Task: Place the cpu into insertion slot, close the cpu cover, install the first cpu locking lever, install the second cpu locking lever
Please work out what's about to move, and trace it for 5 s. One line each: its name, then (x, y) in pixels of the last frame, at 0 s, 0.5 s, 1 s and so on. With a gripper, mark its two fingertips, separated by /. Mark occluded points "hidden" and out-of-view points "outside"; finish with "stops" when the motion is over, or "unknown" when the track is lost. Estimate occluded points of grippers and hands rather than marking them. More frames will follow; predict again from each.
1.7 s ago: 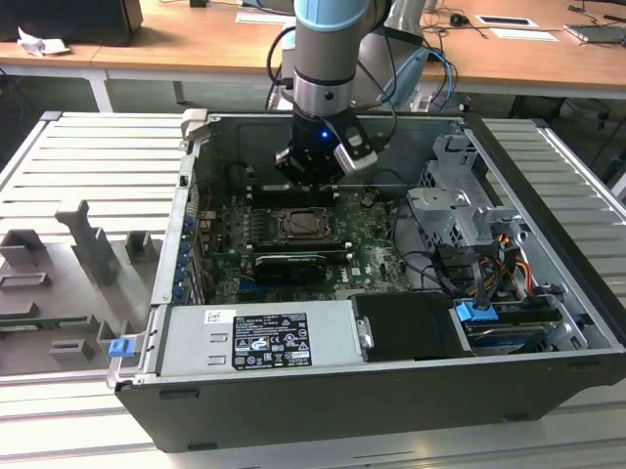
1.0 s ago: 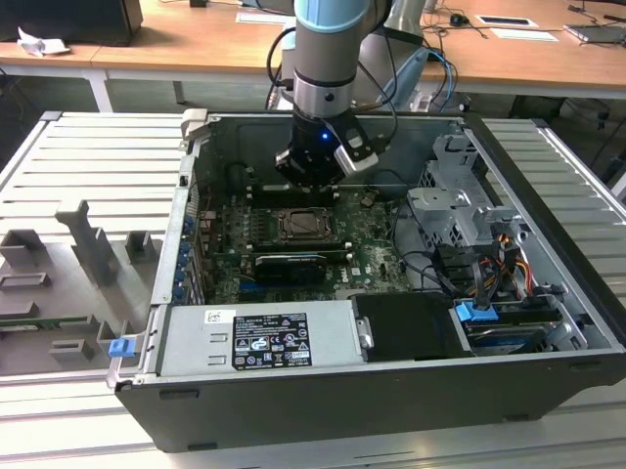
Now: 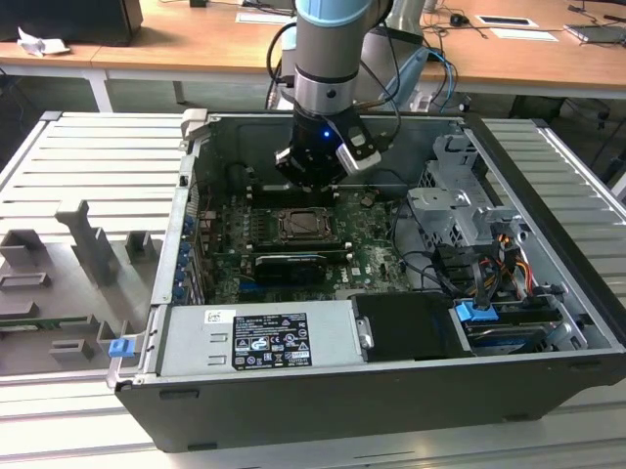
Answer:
gripper: (313, 207)/(313, 208) (314, 202)/(314, 202) (315, 206)/(314, 206) (315, 210)/(315, 210) (316, 208)/(315, 208) (316, 209)/(316, 209) (317, 214)/(316, 214) (317, 209)/(317, 209) (318, 213)/(318, 213) (318, 216)/(318, 216) (318, 222)/(317, 222)

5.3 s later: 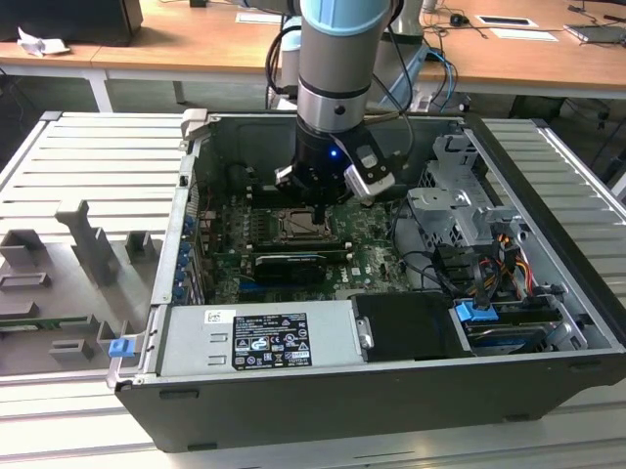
gripper: (318, 224)/(318, 224) (316, 227)/(315, 227) (303, 226)/(303, 226) (301, 229)/(301, 229) (294, 232)/(294, 232) (292, 233)/(292, 234) (289, 235)/(289, 235) (283, 238)/(283, 238) (280, 242)/(280, 242) stops

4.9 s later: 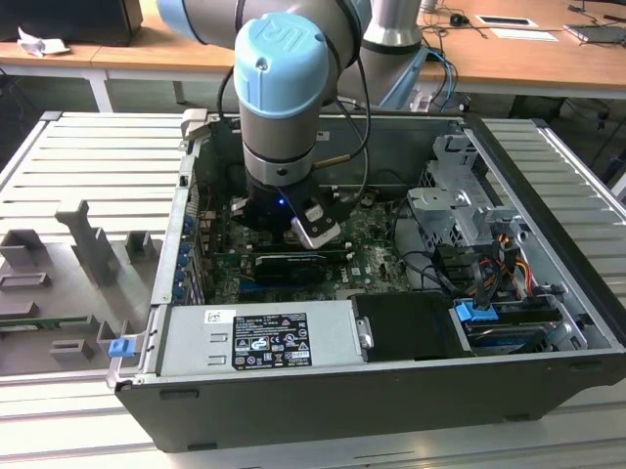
gripper: (278, 242)/(278, 242) (278, 242)/(278, 242) (277, 241)/(277, 241) (277, 236)/(277, 236) (277, 229)/(276, 229) (277, 216)/(276, 216) (277, 207)/(276, 207) (282, 205)/(282, 205) (297, 205)/(296, 205) (298, 211)/(297, 211) (298, 217)/(297, 217)

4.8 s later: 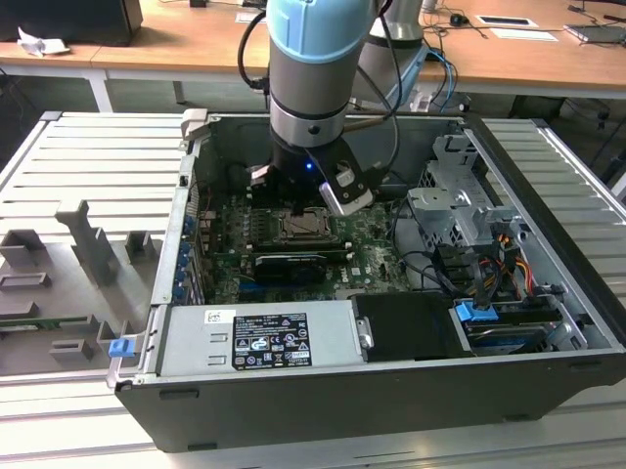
metal cpu locking lever: (304, 228) (304, 229) (303, 231) (301, 234) (301, 236) stops
gripper: (298, 214)/(297, 214) (298, 222)/(297, 222) (297, 228)/(297, 228) (291, 232)/(291, 232) (289, 236)/(288, 236) (285, 240)/(284, 240) (282, 243)/(281, 243) (278, 245)/(278, 245) stops

